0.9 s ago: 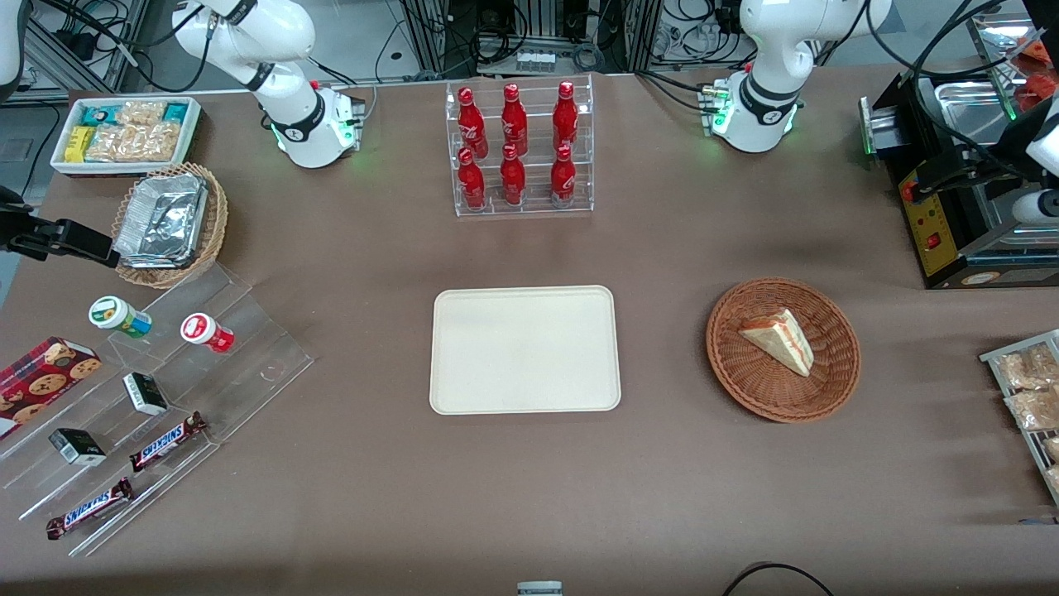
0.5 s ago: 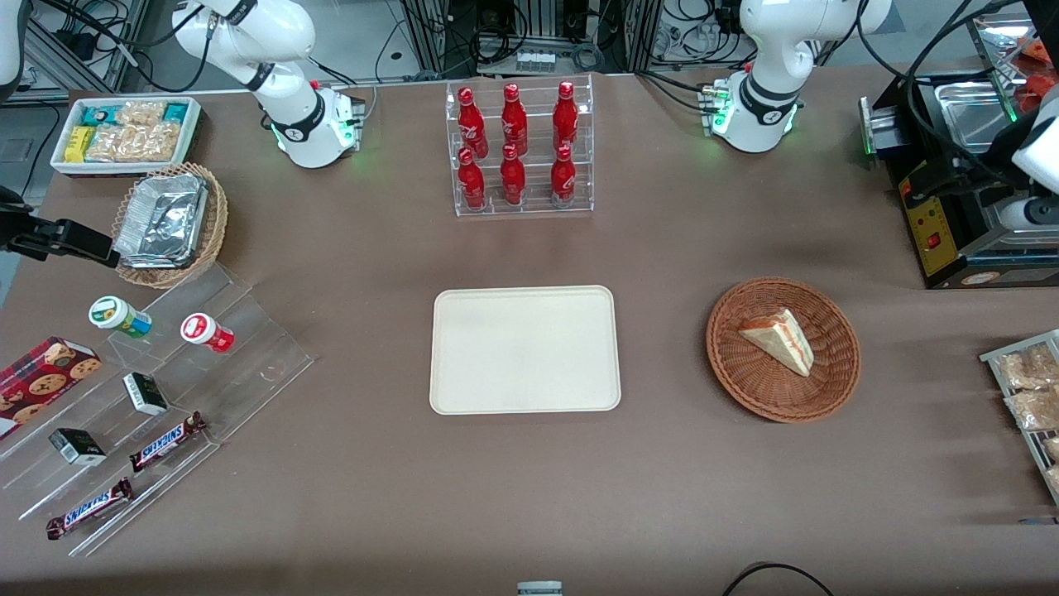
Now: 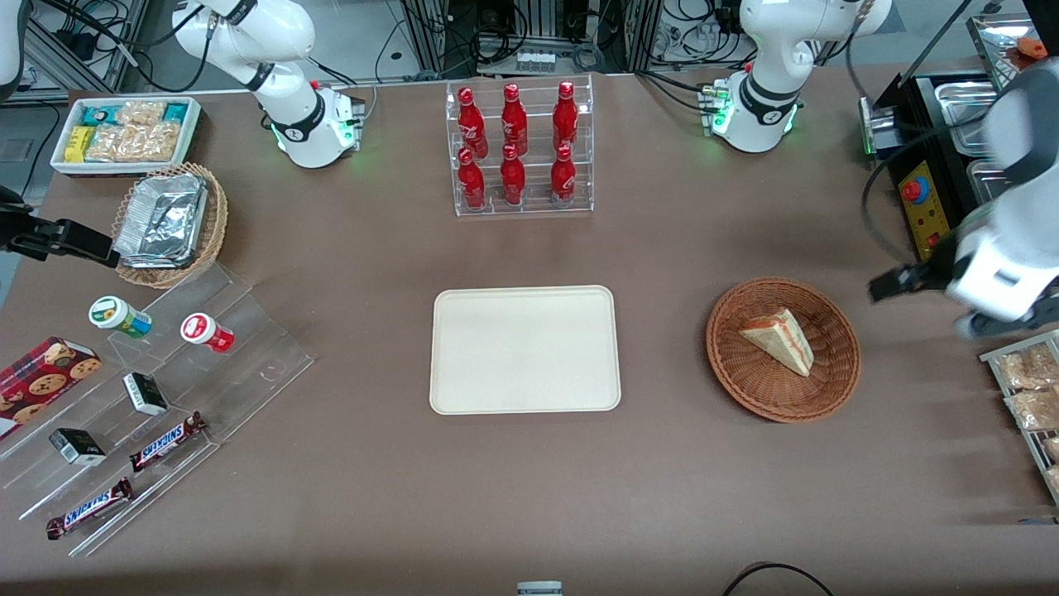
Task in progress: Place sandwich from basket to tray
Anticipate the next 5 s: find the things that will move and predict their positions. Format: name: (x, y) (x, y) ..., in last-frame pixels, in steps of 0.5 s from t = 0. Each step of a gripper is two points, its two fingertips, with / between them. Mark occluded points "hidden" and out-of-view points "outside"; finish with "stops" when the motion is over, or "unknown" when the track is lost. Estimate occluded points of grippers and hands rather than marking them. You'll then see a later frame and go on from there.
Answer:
triangular sandwich: (781, 339) (781, 339) (781, 339) (781, 339) (781, 339) (782, 336) (718, 316) (599, 324) (557, 329) (539, 331) (521, 333)
gripper: (876, 295)/(935, 280) (807, 349)/(839, 316) (781, 343)/(806, 309) (772, 346)/(795, 313) (771, 346)/(788, 321) (776, 336)/(783, 326) (724, 302)/(735, 293) (577, 293)/(590, 289) (518, 304)/(531, 302) (513, 314)/(524, 313) (514, 319)/(531, 319)

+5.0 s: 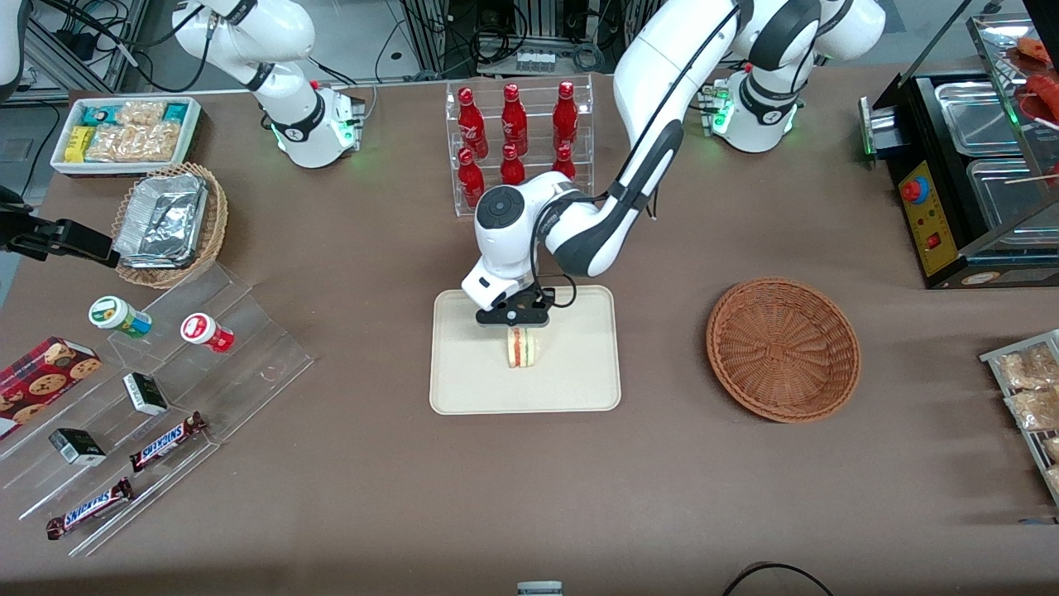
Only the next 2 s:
gripper: (512, 319)/(532, 318) (507, 320)/(552, 316) (559, 305)/(613, 292) (708, 280)/(770, 260) (865, 250)/(935, 239)

